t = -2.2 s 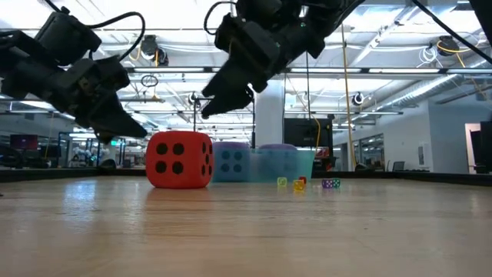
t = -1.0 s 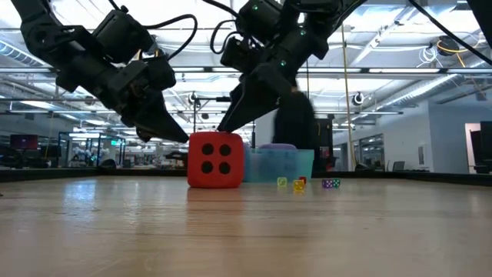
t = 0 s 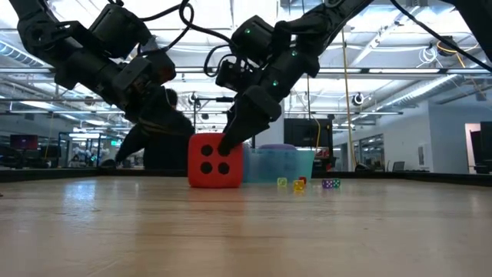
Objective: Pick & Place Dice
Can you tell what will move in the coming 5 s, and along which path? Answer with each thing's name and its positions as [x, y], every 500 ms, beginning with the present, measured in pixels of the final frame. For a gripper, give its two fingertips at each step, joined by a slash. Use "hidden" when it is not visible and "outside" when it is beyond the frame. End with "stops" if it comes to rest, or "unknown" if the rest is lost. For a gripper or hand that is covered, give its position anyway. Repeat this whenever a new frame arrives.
large red foam die: [215, 160] [222, 146] [246, 89] [264, 95] [261, 107] [258, 119] [255, 127] [252, 130] [249, 132] stops
translucent teal bin: [256, 165] [256, 165] [256, 165] [256, 165] [256, 165] [256, 165] [254, 165] [249, 165] [245, 165] stops
large purple foam die: [231, 162] [231, 162] [231, 162] [230, 162] [229, 161] [227, 161] [224, 161] [218, 161] [212, 161] stops
large purple foam die: [278, 162] [278, 162] [278, 162] [278, 161] [278, 161] [278, 160] [276, 160] [271, 161] [266, 162] stops
robot's left gripper: [195, 134]/[195, 133] [195, 127]/[195, 126] [189, 84]/[189, 83] [209, 81]/[210, 80] [239, 81]/[239, 81] [265, 91]/[266, 91] [265, 116]/[266, 116] [257, 128]/[258, 128] [260, 99]/[260, 99] [200, 42]/[200, 42] [165, 47]/[165, 47]
robot's right gripper: [225, 167]/[221, 161] [229, 156]/[225, 154] [253, 74]/[255, 73] [264, 95]/[269, 92] [262, 122]/[262, 117] [261, 129]/[259, 121] [260, 125]/[259, 117] [260, 115]/[260, 108] [264, 109]/[265, 103] [296, 57]/[290, 71] [324, 63]/[314, 84]

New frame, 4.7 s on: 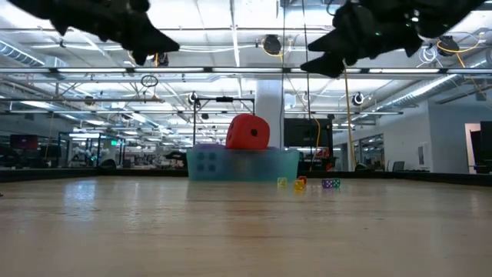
robot's left gripper: [180, 47]/[180, 47] [162, 68]/[162, 68] [157, 91]/[157, 90] [157, 91]/[156, 89] [157, 90]/[156, 89] stops
robot's right gripper: [310, 52]/[303, 68] [334, 87]/[322, 105] [343, 128]/[334, 138] [343, 173]/[337, 171] [341, 185]/[333, 179] [331, 176]/[327, 173] [332, 181]/[328, 177] [328, 179]/[326, 177] [331, 190]/[329, 186] [327, 184]/[324, 180] [328, 113]/[323, 116]

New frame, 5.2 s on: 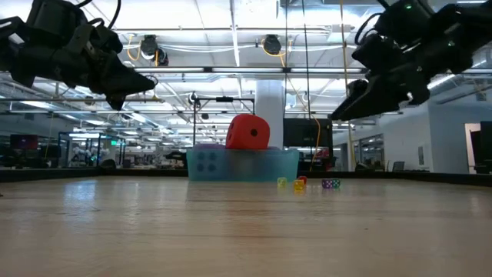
small green die: [336, 183] [336, 183] [336, 183] [328, 176] [314, 165] [298, 153] [285, 142] [284, 142] [283, 142] [278, 143] hidden
robot's left gripper: [156, 85]/[155, 84] [156, 82]/[156, 80] [155, 80]/[154, 78] [155, 80]/[154, 78] [155, 79]/[155, 78] [155, 79]/[155, 77] [156, 76]/[155, 74] [156, 76]/[155, 75] [156, 77]/[155, 75] [156, 77]/[155, 76] [163, 88]/[163, 86]
robot's right gripper: [337, 123]/[330, 122] [327, 152]/[318, 153] [330, 187]/[322, 187] [328, 193]/[323, 191] [315, 179]/[314, 179] [275, 130]/[276, 130] [279, 150]/[283, 149] [274, 147]/[281, 142] [281, 145]/[282, 144] [274, 147]/[284, 141] [270, 145]/[276, 139]

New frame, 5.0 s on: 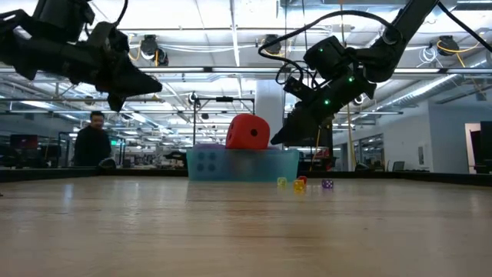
small purple die: [327, 184] [327, 184] [327, 184] [327, 184] [327, 184] [327, 184] [327, 184] [327, 184] [311, 156] [286, 117] [282, 124]
robot's left gripper: [163, 88]/[163, 86] [216, 66]/[216, 66] [223, 53]/[223, 53] [176, 66]/[176, 65] [171, 73]/[171, 73] [169, 80]/[169, 79] [169, 79]/[169, 79] [169, 80]/[169, 80] [169, 78]/[169, 78] [169, 73]/[169, 72] [169, 71]/[168, 71]
robot's right gripper: [270, 145]/[276, 139] [272, 135]/[280, 125] [285, 124]/[290, 119] [316, 97]/[308, 105] [330, 132]/[321, 139] [326, 174]/[319, 174] [317, 196]/[312, 193] [319, 201]/[317, 200] [296, 156]/[295, 156] [282, 133]/[283, 133] [277, 139]/[287, 133]

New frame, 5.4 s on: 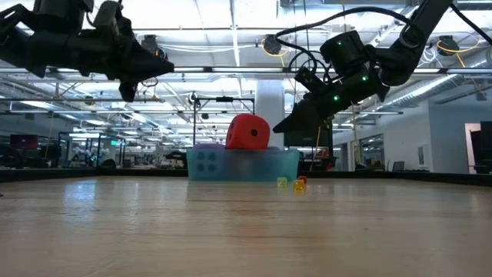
small purple die: [279, 129] [276, 125] [274, 120] [271, 113] hidden hidden hidden hidden hidden hidden hidden
robot's left gripper: [175, 67]/[175, 67] [238, 56]/[238, 56] [278, 88]/[278, 88] [285, 97]/[285, 97] [277, 106]/[277, 106] [230, 32]/[230, 32] [163, 54]/[163, 54] [156, 61]/[156, 61] stops
robot's right gripper: [274, 133]/[281, 128] [271, 129]/[278, 121] [268, 121]/[276, 114] [266, 117]/[274, 111] [265, 112]/[273, 107] [294, 93]/[298, 96] [321, 109]/[315, 117] [315, 145]/[315, 148] [299, 180]/[302, 179] [296, 184]/[298, 183] [297, 185]/[297, 184]

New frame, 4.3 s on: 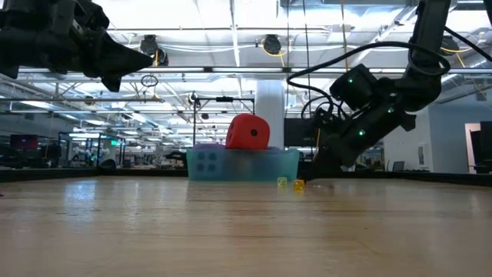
small red die: [302, 180] [302, 180] [299, 173] [294, 153] [287, 132] [283, 133] [281, 125] [281, 125] [278, 131] [275, 140] hidden
robot's left gripper: [154, 61]/[153, 60] [154, 61]/[153, 59] [154, 61]/[153, 59] [154, 61]/[153, 59] [154, 56]/[153, 54] [154, 57]/[153, 55] [196, 42]/[196, 42] [253, 68]/[253, 67] [284, 95]/[284, 95] [282, 112]/[282, 112] [278, 65]/[278, 65]
robot's right gripper: [296, 185]/[299, 183] [297, 185]/[298, 184] [297, 184]/[297, 184] [286, 143]/[287, 143] [284, 138]/[286, 137] [280, 136]/[288, 131] [277, 127]/[283, 119] [277, 127]/[283, 118] [273, 118]/[279, 111] [276, 120]/[283, 112] [283, 123]/[289, 115]

